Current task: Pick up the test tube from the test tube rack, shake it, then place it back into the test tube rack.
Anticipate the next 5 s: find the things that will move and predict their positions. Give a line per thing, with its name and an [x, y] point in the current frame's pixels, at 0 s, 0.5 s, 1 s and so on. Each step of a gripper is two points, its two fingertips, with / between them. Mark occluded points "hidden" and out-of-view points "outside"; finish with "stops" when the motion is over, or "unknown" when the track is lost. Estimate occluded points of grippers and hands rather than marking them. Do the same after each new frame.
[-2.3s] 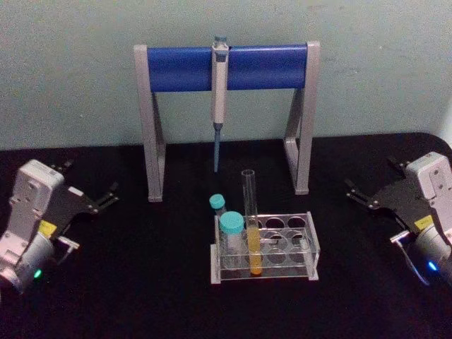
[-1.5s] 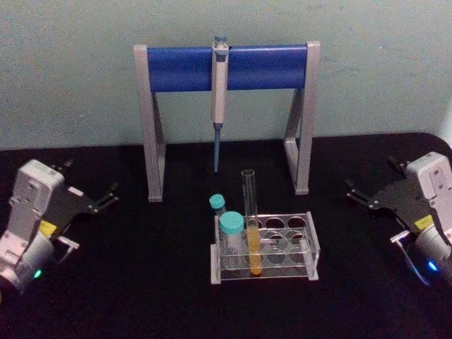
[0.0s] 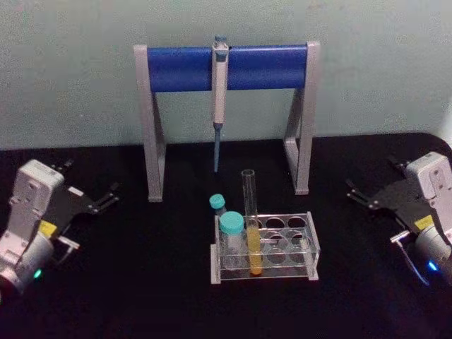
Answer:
robot's right gripper: [351, 181]/[390, 159] [351, 181]/[390, 159] [338, 190]/[377, 166] [302, 209]/[339, 185] [269, 217]/[302, 191] [243, 211]/[274, 185] [235, 207]/[264, 181] [234, 207]/[264, 181] [238, 203]/[260, 184] [247, 197]/[254, 190] [247, 197]/[254, 190]

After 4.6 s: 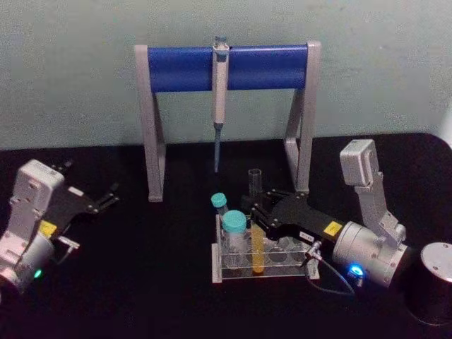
glass test tube with orange liquid: [256, 221] [256, 221] [255, 222] [259, 217] [264, 192] [273, 177] [284, 164] [295, 152] [271, 162] [263, 159] [280, 146]
robot's right gripper: [247, 197]/[254, 190] [247, 197]/[254, 190] [247, 199]/[254, 192] [252, 195]/[260, 188] [257, 172]/[265, 164] [260, 138]/[267, 130] [262, 130]/[270, 123] [289, 130]/[297, 123] [265, 154]/[273, 147] [256, 132]/[264, 125] [275, 123]/[284, 117]

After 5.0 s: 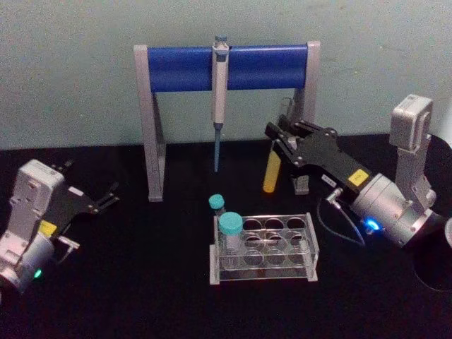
glass test tube with orange liquid: [278, 145] [293, 158] [272, 164] [270, 157] [285, 148] [291, 169] [271, 171] [272, 150] [280, 148] [280, 149] [277, 160]
robot's right gripper: [273, 124]/[282, 117] [289, 142]/[298, 135] [264, 155]/[272, 147] [266, 130]/[274, 123] [282, 126]/[291, 120] [290, 148]/[298, 140] [260, 154]/[268, 146] [270, 126]/[279, 120] [277, 124]/[285, 118] stops

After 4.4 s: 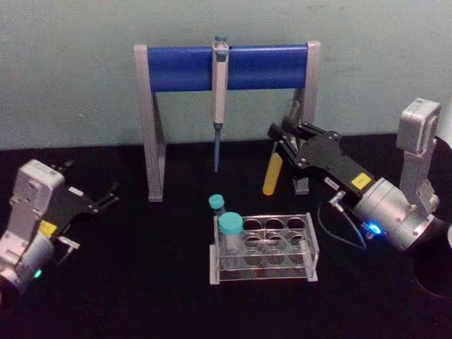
glass test tube with orange liquid: [280, 148] [278, 159] [275, 170] [271, 183] [267, 199] [264, 202] [260, 209] [256, 216] [253, 222] stops
robot's right gripper: [277, 125]/[285, 119] [276, 125]/[285, 119] [276, 133]/[284, 126] [267, 162]/[274, 153] [259, 179]/[266, 170] [257, 180]/[264, 171] [251, 186]/[258, 178] [247, 195]/[254, 187] [244, 203]/[251, 195] [244, 204]/[251, 197] [240, 208]/[253, 194]

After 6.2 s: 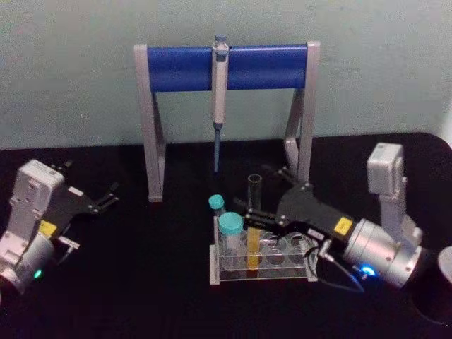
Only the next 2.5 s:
robot's right gripper: [237, 200]/[265, 167] [301, 141]/[341, 116] [328, 183]/[369, 170] [323, 209]/[362, 197] stops

